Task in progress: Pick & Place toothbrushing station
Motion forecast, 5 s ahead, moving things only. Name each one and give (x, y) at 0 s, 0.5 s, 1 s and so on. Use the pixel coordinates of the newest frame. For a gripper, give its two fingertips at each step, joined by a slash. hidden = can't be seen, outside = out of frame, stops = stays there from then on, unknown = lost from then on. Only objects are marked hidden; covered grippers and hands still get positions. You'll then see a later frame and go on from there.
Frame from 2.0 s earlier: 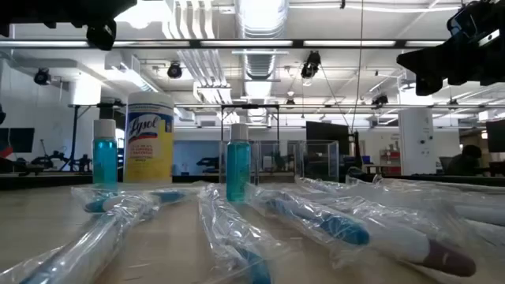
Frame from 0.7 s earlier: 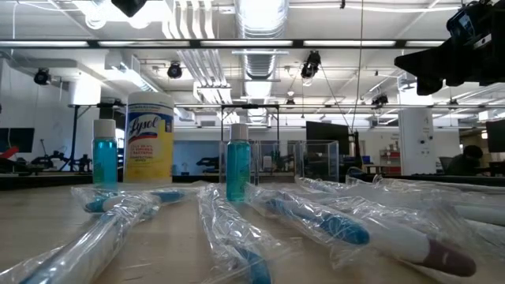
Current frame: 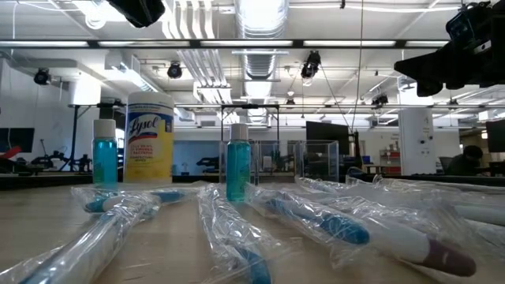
small blue mouthwash bottle: (105, 156) (105, 156) (105, 156) (105, 156) (105, 156) (105, 156) (105, 156) (105, 156) (103, 156) (106, 149) (119, 100)
robot's left gripper: (149, 24)/(149, 24) (147, 44)/(143, 40) (142, 54)/(119, 41) (137, 83)/(110, 75) (133, 94)/(106, 86) (128, 111)/(100, 107) (124, 125)/(93, 123) (124, 130)/(93, 129) (123, 129)/(98, 129) (118, 128)/(103, 128) (136, 64)/(123, 60)

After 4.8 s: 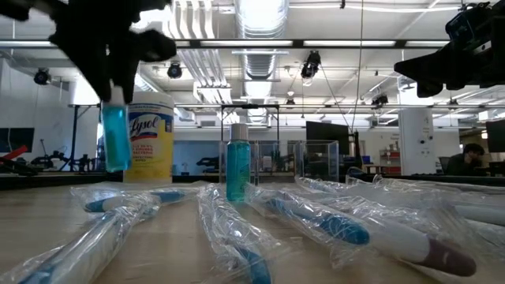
small blue mouthwash bottle: (116, 129) (125, 57) (125, 22) (126, 1) (133, 13) (137, 44) (143, 40) (188, 11) (234, 16) (267, 72) (269, 116)
robot's left gripper: (133, 93)/(119, 90) (132, 28)/(121, 21) outside outside (124, 19)/(115, 11) (124, 43)/(116, 36) (130, 31)/(123, 24) outside (225, 5)/(226, 1) (260, 56)/(261, 53) (268, 99)/(269, 98)

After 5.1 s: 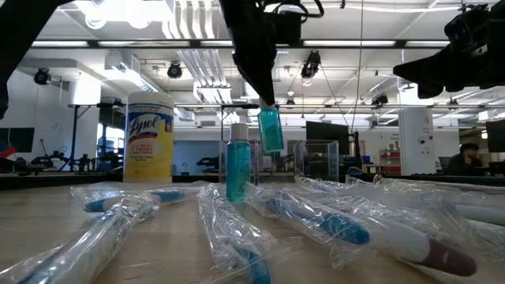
small blue mouthwash bottle: (270, 125) (267, 147) (264, 159) stops
robot's left gripper: (266, 105)/(266, 104) (265, 125)/(265, 125) (262, 138)/(262, 138) (261, 143)/(262, 144) (259, 146)/(260, 147) (264, 137)/(266, 138) (261, 88)/(260, 83) (218, 33)/(218, 23) (178, 23)/(178, 21) (174, 30)/(173, 30) (160, 41)/(160, 41)

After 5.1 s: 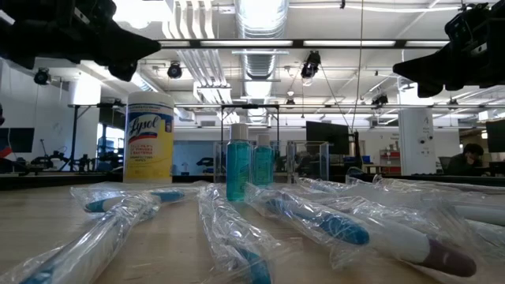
robot's left gripper: (157, 42)/(157, 42) (147, 71)/(146, 70) (145, 71)/(145, 70) (165, 53)/(165, 53) (216, 43)/(216, 43) (228, 67)/(228, 66) (229, 94)/(232, 90) (231, 103)/(242, 92) (227, 113)/(245, 104) (227, 122)/(245, 112) (233, 129)/(252, 119)
robot's right gripper: (393, 68)/(393, 69) (390, 71)/(390, 72) (390, 72)/(390, 72) (390, 72)/(390, 72) (390, 73)/(390, 73) (390, 74)/(390, 74) (391, 74)/(390, 74) (390, 75)/(390, 76) (390, 78)/(390, 78) stops

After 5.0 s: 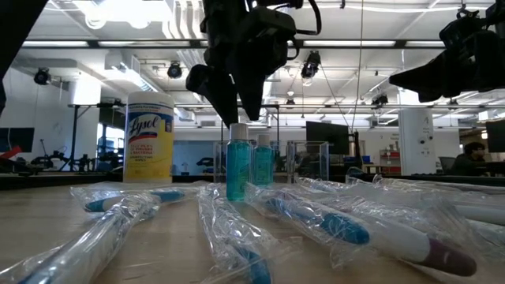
small blue mouthwash bottle: (238, 163) (238, 163) (238, 163) (240, 163) (249, 112) (211, 66) (159, 56) (129, 59) (134, 66) (130, 87) (141, 59)
robot's left gripper: (233, 129)/(252, 119) (232, 142)/(250, 133) (234, 142)/(246, 136) (238, 140)/(243, 137) (247, 89)/(249, 83) (212, 44)/(209, 39) (150, 43)/(141, 36) (123, 39)/(113, 31) (125, 53)/(116, 43) (118, 80)/(110, 70) (129, 53)/(124, 43)

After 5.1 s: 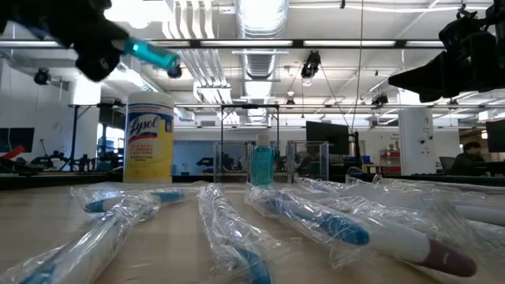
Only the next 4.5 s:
small blue mouthwash bottle: (144, 51) (196, 30) (255, 50) (266, 100) (263, 114) (261, 125) (258, 139) (257, 150) (258, 155) (258, 156)
robot's left gripper: (135, 41)/(130, 30) (192, 10)/(188, 2) (246, 48)/(245, 45) (259, 84)/(257, 83) (260, 94)/(258, 95) (256, 105)/(254, 105) (254, 119)/(251, 120) (254, 127)/(251, 128) (254, 138)/(251, 139) (254, 140)/(251, 141)

